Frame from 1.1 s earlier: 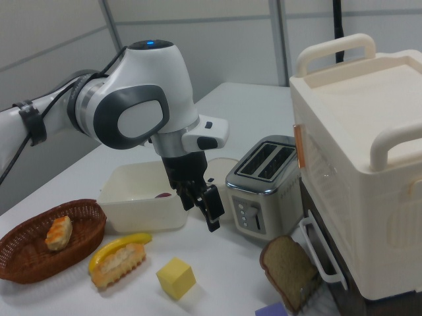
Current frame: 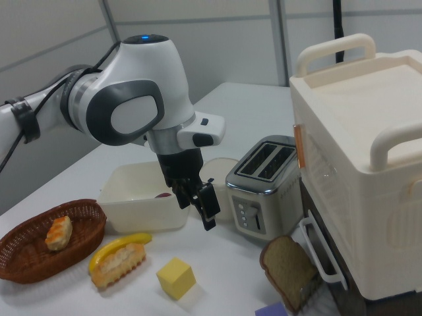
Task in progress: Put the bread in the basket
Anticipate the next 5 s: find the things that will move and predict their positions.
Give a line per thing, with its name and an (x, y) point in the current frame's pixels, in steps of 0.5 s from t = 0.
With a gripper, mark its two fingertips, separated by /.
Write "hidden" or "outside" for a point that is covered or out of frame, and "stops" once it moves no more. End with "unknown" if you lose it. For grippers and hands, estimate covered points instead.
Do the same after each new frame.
long ridged bread: (119, 265) (119, 265) (119, 265) (119, 265) (119, 265) (119, 265) (118, 263) (117, 261) (112, 255) (65, 223) (52, 228)
gripper: (210, 227)/(187, 208) (209, 227)/(185, 208) (207, 228)/(184, 209) (209, 234)/(186, 215) (193, 229)/(171, 214) (139, 221)/(123, 209) (108, 239)/(98, 226) (124, 268)/(114, 255) (123, 263)/(118, 258) (84, 215)/(83, 214) (49, 230)/(43, 222)

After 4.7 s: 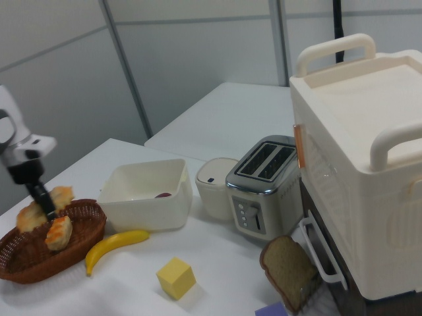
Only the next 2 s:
long ridged bread: (44, 209) (58, 244) (59, 246) (61, 248) (62, 249)
gripper: (54, 219)/(50, 215) (53, 226)/(47, 216) (96, 204)/(85, 194) (175, 213)/(152, 201) (199, 232)/(172, 212)

